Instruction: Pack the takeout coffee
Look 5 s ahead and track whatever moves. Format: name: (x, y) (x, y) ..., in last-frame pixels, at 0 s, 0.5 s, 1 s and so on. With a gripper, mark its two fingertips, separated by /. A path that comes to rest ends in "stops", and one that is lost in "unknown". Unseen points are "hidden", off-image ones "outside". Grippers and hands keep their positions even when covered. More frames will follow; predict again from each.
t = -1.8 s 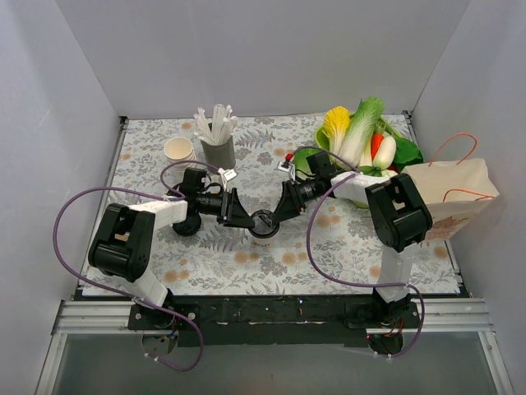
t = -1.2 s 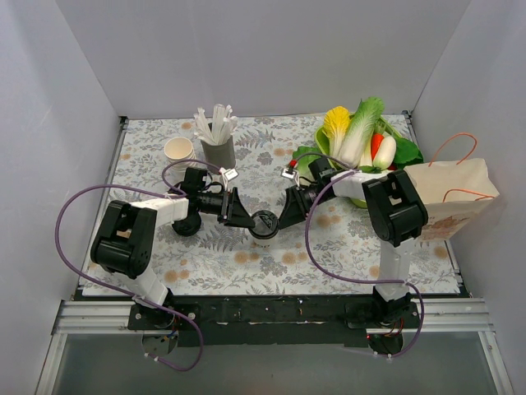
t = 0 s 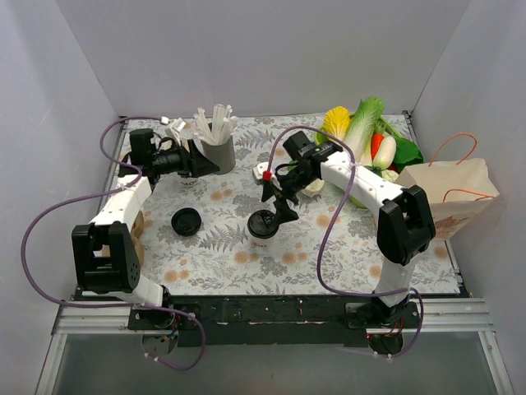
white coffee cup with black lid: (263, 227) (263, 227) (263, 227) (264, 195) (267, 177) (269, 173) stops
robot's left gripper: (212, 168)/(220, 168) (208, 169)/(217, 169) (208, 169)/(217, 169) (208, 170)/(217, 170) (207, 172)/(216, 172) (206, 168)/(216, 168) (193, 140)/(207, 144) (168, 146)/(188, 148) (115, 231)/(135, 225) (109, 233)/(125, 228) (115, 236)/(128, 231)
robot's right gripper: (272, 224)/(263, 201) (268, 233)/(257, 210) (269, 231)/(259, 209) (267, 201)/(263, 180) (266, 175)/(269, 156) (267, 174)/(273, 153) (270, 166)/(278, 144) (294, 201)/(303, 176) (292, 216)/(299, 196) stops

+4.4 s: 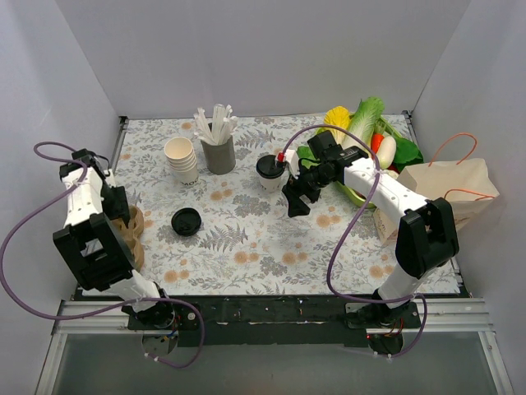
brown cardboard cup carrier: (127, 236) (127, 236) (127, 236) (127, 236) (127, 236) (127, 236) (127, 232) (130, 225) (137, 222) stops
brown cardboard cup carrier: (128, 239) (128, 239) (128, 239) (128, 239) (128, 239) (128, 239) (129, 235) (134, 227) (138, 224) stops
robot's left gripper: (108, 232)/(126, 227) (115, 236)/(128, 231) (116, 239)/(129, 235) (112, 239)/(126, 235) (114, 240)/(126, 236) (117, 240)/(127, 237) (113, 231)/(123, 228) (117, 225)/(126, 222) (117, 212)/(124, 210) (123, 219)/(135, 216) (128, 219)/(138, 217)

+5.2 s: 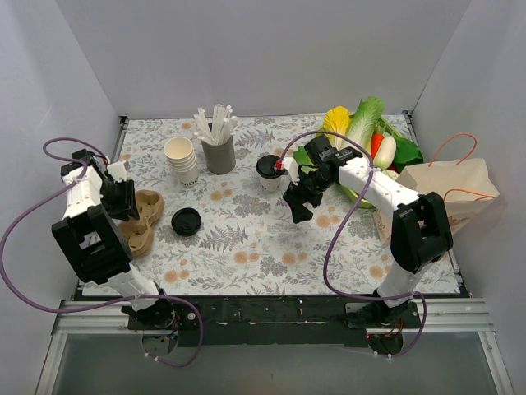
brown cardboard cup carrier: (139, 221) (139, 221) (139, 221) (139, 221) (137, 219) (124, 200) (119, 179) (137, 134) (212, 166) (221, 206) (224, 218)
robot's left gripper: (129, 219)/(138, 217) (132, 218)/(141, 217) (133, 220)/(142, 218) (134, 221)/(145, 220) (133, 221)/(142, 220) (115, 197)/(126, 196) (113, 180)/(124, 178) (136, 128)/(145, 130) (216, 159)/(220, 165) (222, 207)/(226, 212) (221, 216)/(226, 221)
robot's right gripper: (294, 221)/(301, 202) (294, 221)/(301, 202) (293, 222)/(300, 204) (293, 223)/(300, 205) (289, 223)/(296, 205) (289, 222)/(295, 204) (288, 222)/(294, 204) (282, 196)/(289, 177) (314, 154)/(332, 133) (398, 136)/(429, 122) (456, 151)/(490, 142)

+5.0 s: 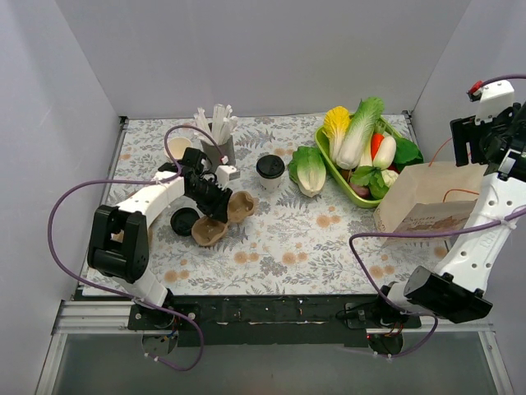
paper bag with orange handles: (436, 202) (436, 202) (436, 202) (435, 202) (430, 203) (405, 205) (368, 212) (355, 209) stops
robot's left gripper: (222, 216)/(227, 220) (215, 209)/(222, 213) (215, 189)/(234, 200) (228, 171)/(245, 181) (232, 164)/(247, 174) (234, 146)/(250, 158) (227, 139)/(246, 153) (227, 140)/(246, 154) (228, 148)/(246, 161) (228, 153)/(246, 165) (228, 156)/(246, 168)
robot's right gripper: (458, 149)/(493, 140) (435, 163)/(465, 151) (417, 172)/(444, 160) (397, 188)/(420, 173) (402, 195)/(413, 189) (380, 193)/(380, 193) (335, 202)/(335, 202) (314, 191)/(322, 180) (382, 160)/(396, 148) (381, 185)/(393, 164) (369, 183)/(374, 167)

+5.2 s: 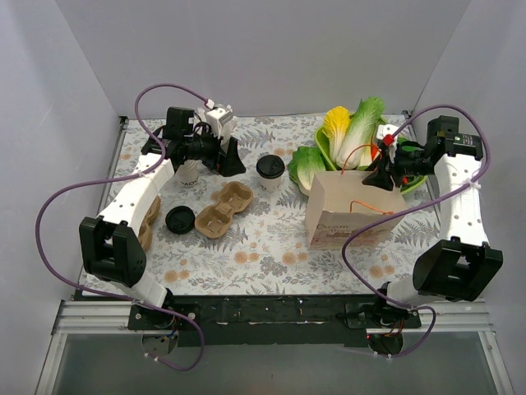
brown cardboard cup carrier: (224, 210) (224, 210) (224, 210) (224, 210) (224, 210) (224, 210) (224, 210) (224, 210) (224, 210) (226, 206) (252, 172)
paper bag with orange handles: (355, 209) (344, 214) (335, 214) (330, 215) (327, 223) (328, 221) (328, 221) stops
robot's left gripper: (228, 158)/(246, 170) (211, 181)/(232, 195) (202, 203)/(221, 218) (209, 206)/(224, 218) (213, 205)/(226, 214) (218, 203)/(227, 209) (220, 205)/(228, 210) (219, 207)/(227, 213) (221, 208)/(228, 213) (220, 208)/(226, 213) (238, 167)/(244, 175)
robot's right gripper: (363, 182)/(365, 171) (357, 189)/(357, 189) (348, 190)/(348, 190) (350, 201)/(350, 201) stops

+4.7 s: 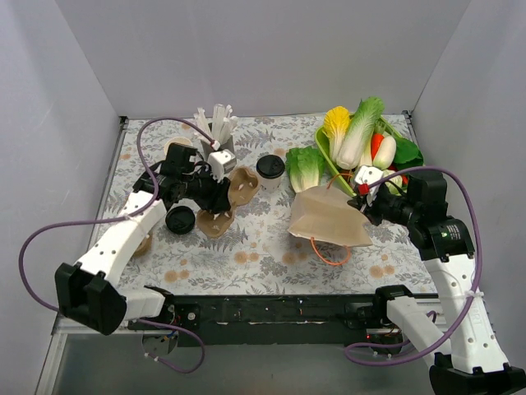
brown cardboard cup carrier: (228, 202) (272, 146) (317, 183) (339, 202) (339, 215) (336, 217) (332, 218) (323, 220) (309, 227) (302, 228) hidden
paper bag with orange handles: (329, 216) (329, 218) (327, 219) (330, 219) (332, 216) (329, 216) (325, 216) (320, 216) (309, 222) (300, 226) (298, 230)
robot's left gripper: (224, 201)/(230, 207) (263, 145)/(266, 157) (309, 178)/(309, 192) (334, 197)/(332, 212) (330, 207)/(327, 220) (328, 208)/(324, 220) (327, 206)/(322, 217) (324, 209)/(318, 220) (307, 218)/(300, 228) (300, 220)/(294, 229) (298, 216)/(292, 225)
robot's right gripper: (348, 200)/(348, 200) (348, 199)/(348, 199) (345, 195)/(345, 195) (349, 196)/(349, 196) (350, 194)/(350, 194) (349, 196)/(349, 196) (347, 196)/(347, 196) (343, 199)/(343, 199) (328, 201)/(328, 201) (322, 198)/(322, 198) (319, 188)/(329, 175)

